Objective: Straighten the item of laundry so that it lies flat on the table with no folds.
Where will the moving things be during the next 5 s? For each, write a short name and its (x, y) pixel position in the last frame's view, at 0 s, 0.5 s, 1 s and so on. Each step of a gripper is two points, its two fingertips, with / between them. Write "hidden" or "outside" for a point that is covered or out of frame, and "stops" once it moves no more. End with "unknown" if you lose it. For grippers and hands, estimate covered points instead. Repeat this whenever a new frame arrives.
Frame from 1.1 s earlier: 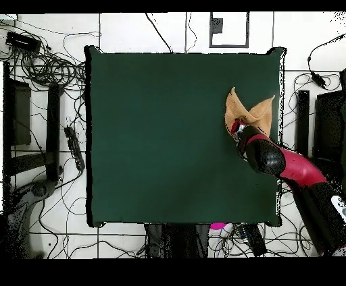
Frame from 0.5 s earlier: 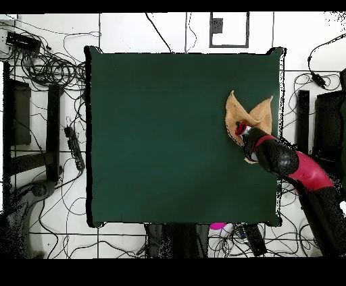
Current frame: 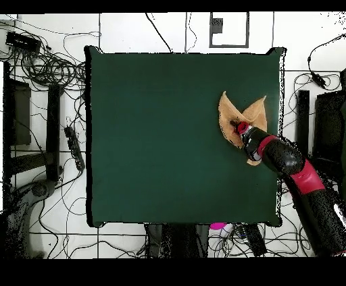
tan towel: (243, 126) (226, 125) (193, 132) (175, 138) (174, 136) (174, 130) (172, 130) (177, 127) (207, 133) (236, 144) (243, 150)
gripper: (232, 122)/(232, 122) (213, 122)/(213, 122) (188, 131)/(188, 131) (175, 135)/(175, 135) (175, 115)/(175, 115) (175, 112)/(175, 112) (175, 111)/(175, 111) (182, 108)/(182, 108) (223, 114)/(223, 114) (268, 136)/(268, 136) (270, 134)/(270, 134)

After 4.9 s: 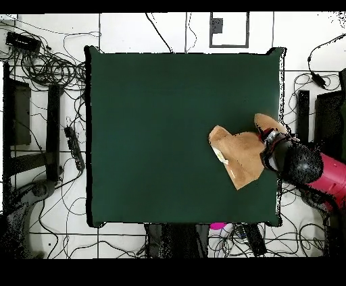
tan towel: (244, 151) (240, 148) (232, 144) (217, 138) (210, 141) (219, 132) (234, 131) (229, 132) (226, 133) (216, 139) (212, 143)
gripper: (272, 137)/(272, 137) (254, 133)/(254, 133) (237, 129)/(237, 129) (213, 124)/(213, 124) (205, 135)/(205, 135) (242, 128)/(242, 128) (263, 115)/(263, 115) (250, 114)/(250, 114) (247, 121)/(247, 121) (232, 137)/(232, 137) (228, 142)/(228, 142)

